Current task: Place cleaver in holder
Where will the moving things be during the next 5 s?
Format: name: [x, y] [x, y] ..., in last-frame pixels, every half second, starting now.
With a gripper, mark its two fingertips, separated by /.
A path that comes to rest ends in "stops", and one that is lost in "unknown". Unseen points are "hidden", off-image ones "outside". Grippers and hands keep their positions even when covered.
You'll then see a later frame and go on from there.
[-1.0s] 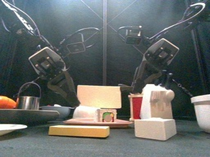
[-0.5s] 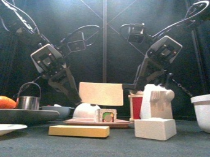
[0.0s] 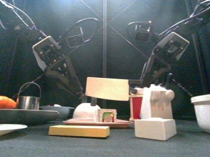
toy cleaver with black handle: [110, 88] [122, 58] [140, 57] [151, 61] [160, 64] [162, 66] [162, 70] [161, 72] [161, 72] [161, 73] [156, 73]
left gripper: [81, 98]/[83, 92] [84, 87]/[85, 78] [90, 74]/[92, 65] [95, 71]/[97, 63] [99, 71]/[102, 63] [99, 72]/[102, 64] [99, 73]/[102, 65] [99, 73]/[101, 66] [98, 74]/[101, 67] [100, 76]/[103, 68] [107, 79]/[110, 71]
right gripper: [142, 85]/[141, 82] [152, 53]/[151, 51] [163, 45]/[161, 43] [168, 45]/[165, 43] [171, 45]/[168, 43] [171, 47]/[168, 46] [171, 50]/[168, 49] [170, 52]/[167, 50] [171, 53]/[167, 51] [171, 54]/[167, 52] [165, 54]/[162, 53]

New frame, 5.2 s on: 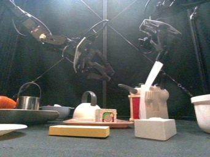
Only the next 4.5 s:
toy cleaver with black handle: [154, 73] [153, 74] [151, 75] [151, 75] [153, 75] [154, 77] [154, 82] [152, 86] [150, 90] [148, 92]
wooden knife block: [154, 103] [153, 103] [152, 103] [152, 103] [154, 103] [157, 103] stops
left gripper: [109, 80]/[114, 73] [121, 85]/[124, 79] [133, 91]/[134, 86] [140, 95]/[140, 90] [143, 95]/[143, 90] [147, 94]/[147, 90] [150, 93]/[148, 89] [144, 91]/[145, 87] [139, 89]/[141, 85] [136, 88]/[138, 83]
right gripper: [163, 54]/[159, 53] [163, 55]/[159, 54] [162, 56]/[159, 54] [163, 56]/[159, 55] [164, 56]/[160, 55] [164, 58]/[160, 57] [162, 63]/[158, 61] [164, 62]/[157, 59] [165, 62]/[156, 57] [166, 62]/[156, 55]

